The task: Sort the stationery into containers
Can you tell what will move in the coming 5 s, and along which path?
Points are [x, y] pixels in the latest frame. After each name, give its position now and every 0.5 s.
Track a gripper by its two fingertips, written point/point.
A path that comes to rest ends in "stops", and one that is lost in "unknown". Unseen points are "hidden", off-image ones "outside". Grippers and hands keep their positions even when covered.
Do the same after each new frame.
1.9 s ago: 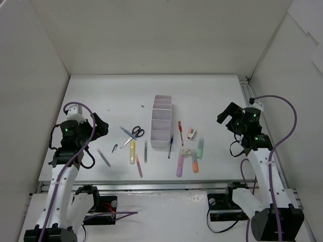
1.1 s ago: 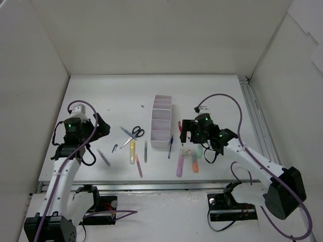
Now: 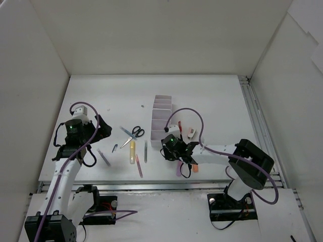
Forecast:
blue ballpoint pen: hidden hidden hidden [184, 135] [187, 136] [190, 136] [183, 136] [158, 140] [153, 134] [150, 130] [150, 130]
blue pen cap: [115, 148] [115, 148] [115, 148] [115, 148] hidden hidden hidden [134, 112] [137, 115] [140, 117] [141, 118]
robot's left gripper: [95, 134]/[110, 128] [95, 136]/[110, 130] [96, 139]/[112, 134] [105, 142]/[120, 140] [110, 145]/[118, 144] [114, 146]/[115, 146] [117, 129]/[117, 129] [134, 106]/[135, 106] [139, 114]/[140, 114] stops
robot's right gripper: [167, 153]/[174, 151] [174, 150]/[176, 149] [176, 148]/[176, 148] [181, 141]/[181, 141] [189, 139]/[189, 139] [191, 140]/[191, 140] [187, 136]/[187, 136] [160, 145]/[160, 145] [155, 138]/[155, 138] stops

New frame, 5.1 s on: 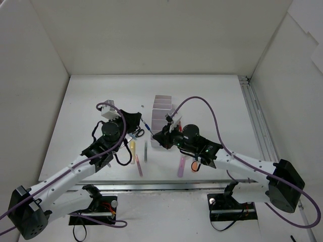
blue ballpoint pen: [150, 130] [148, 129] [148, 124] [152, 98] [158, 97] [153, 109] [153, 112] [152, 114] [153, 113] stops
blue pen cap: [141, 118] [141, 118] [144, 115] [148, 87] [154, 86] [147, 99] [145, 102] hidden hidden hidden hidden
robot's left gripper: [139, 114]/[140, 114] [139, 113]/[140, 113] [143, 112]/[143, 111] [157, 119]/[157, 119] [145, 121]/[158, 121] [134, 106]/[150, 105] [142, 103]/[150, 102] [146, 102]/[148, 102] [149, 101]/[149, 101] stops
robot's right gripper: [153, 136]/[153, 136] [151, 134]/[151, 134] [150, 129]/[151, 128] [155, 106]/[156, 105] [161, 104]/[161, 104] [158, 117]/[158, 117] [156, 119]/[156, 119] [155, 121]/[155, 121] [156, 120]/[156, 120] [157, 118]/[157, 118] [158, 117]/[158, 117]

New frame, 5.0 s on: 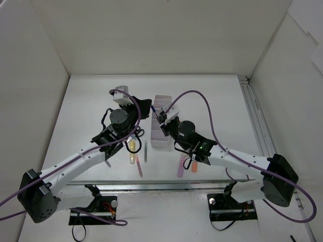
red pen: hidden [181, 133] [181, 133] [181, 133] [181, 133] [181, 133] [181, 133] [181, 133] [182, 129] [184, 114] [167, 102]
robot's left gripper: [151, 101]/[151, 101] [149, 100]/[150, 100] [146, 96]/[147, 96] [160, 95]/[160, 95] [156, 97]/[167, 102] [133, 99]/[150, 103] [106, 127]/[124, 124] [103, 132]/[121, 128] [102, 135]/[119, 130] [101, 135]/[118, 131] [105, 137]/[122, 133]
robot's right gripper: [158, 117]/[158, 117] [155, 115]/[157, 113] [148, 120]/[163, 107] [184, 112]/[202, 110] [187, 114]/[205, 113] [187, 116]/[204, 115] [182, 116]/[196, 116] [176, 124]/[185, 123] [181, 125]/[182, 125] [182, 109]/[183, 109] [165, 87]/[166, 87]

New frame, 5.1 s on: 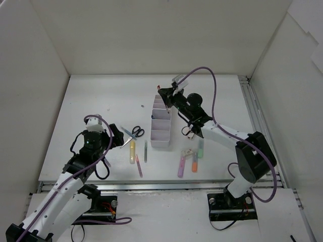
red pen: [164, 99] [156, 103] [157, 110] [157, 117] stops
black-handled scissors: [133, 136] [133, 136] [133, 136] [133, 136] [133, 136] [133, 137] [132, 135] [133, 127] [143, 99] [157, 85] [162, 90]
slim light blue highlighter: [128, 133] [128, 133] [128, 133] [128, 133] [128, 133] [128, 133] [127, 132] [122, 134] [107, 149] [101, 157] [102, 155]
slim grey-purple highlighter: [104, 158] [104, 158] [104, 158] [104, 158] [104, 158] [104, 158] [104, 158] [104, 158] [103, 159] [100, 163] [97, 165]
robot's left gripper: [105, 137]/[122, 133] [104, 137]/[121, 133] [107, 137]/[125, 137] [114, 124]/[131, 127] [123, 119]/[138, 124] [125, 123]/[137, 130] [133, 127]/[133, 127] [130, 118]/[130, 118] [136, 90]/[136, 90] [152, 71]/[152, 71] [156, 83]/[156, 83]
robot's right gripper: [159, 90]/[160, 90] [150, 95]/[151, 95] [152, 105]/[153, 103] [153, 108]/[164, 98] [175, 106]/[190, 99] [182, 106]/[198, 101] [189, 107]/[206, 103] [192, 107]/[209, 103] [194, 106]/[211, 103] [197, 105]/[214, 103] [199, 104]/[216, 103]

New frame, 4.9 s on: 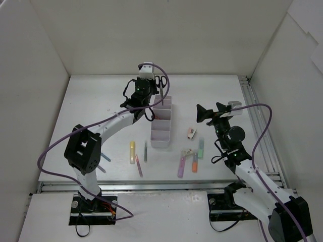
black-handled scissors: [161, 88] [162, 98] [163, 105] stops
slim light blue highlighter: [102, 155] [102, 155] [101, 156] [101, 156] [101, 156] [101, 156] [101, 155] [107, 144] [120, 129] [135, 117] hidden
robot's left gripper: [156, 80]/[156, 80] [156, 90]/[156, 90] [155, 97]/[159, 97] [140, 98]/[159, 99] [96, 131]/[112, 120] [92, 151]/[102, 139] [95, 153]/[101, 144] [102, 144]/[102, 144] [116, 124]/[116, 124] [137, 106]/[138, 106] [157, 103]/[158, 104]
robot's right gripper: [199, 104]/[216, 103] [199, 105]/[217, 103] [199, 105]/[216, 103] [194, 107]/[210, 104] [189, 108]/[205, 105] [190, 108]/[206, 106] [192, 109]/[209, 108] [195, 109]/[212, 108] [196, 107]/[214, 106] [197, 107]/[214, 106] [199, 106]/[216, 105]

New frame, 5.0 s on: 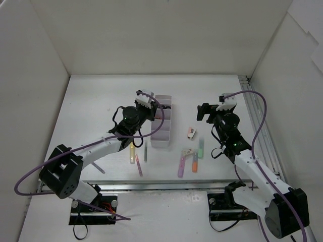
slim light blue highlighter: hidden [160, 120] hidden [166, 129] stops
slim grey-purple highlighter: [96, 166] [96, 166] [96, 166] [96, 166] [96, 165] [96, 164] [101, 158] [109, 148] [116, 139] [117, 138] [123, 128]
robot's left gripper: [158, 103]/[158, 104] [167, 109]/[168, 109] [169, 113]/[172, 115] [148, 107]/[164, 114] [91, 150]/[104, 136] [88, 166]/[96, 152] [95, 157]/[95, 157] [93, 151]/[101, 142] [104, 143]/[112, 135] [112, 137]/[115, 135] [116, 130]/[116, 130]
robot's right gripper: [199, 106]/[216, 105] [199, 106]/[217, 105] [199, 106]/[217, 105] [200, 106]/[218, 105] [200, 108]/[217, 109] [201, 108]/[218, 109] [203, 109]/[220, 110] [203, 108]/[221, 109] [204, 108]/[221, 109] [205, 107]/[223, 109] [209, 105]/[226, 107]

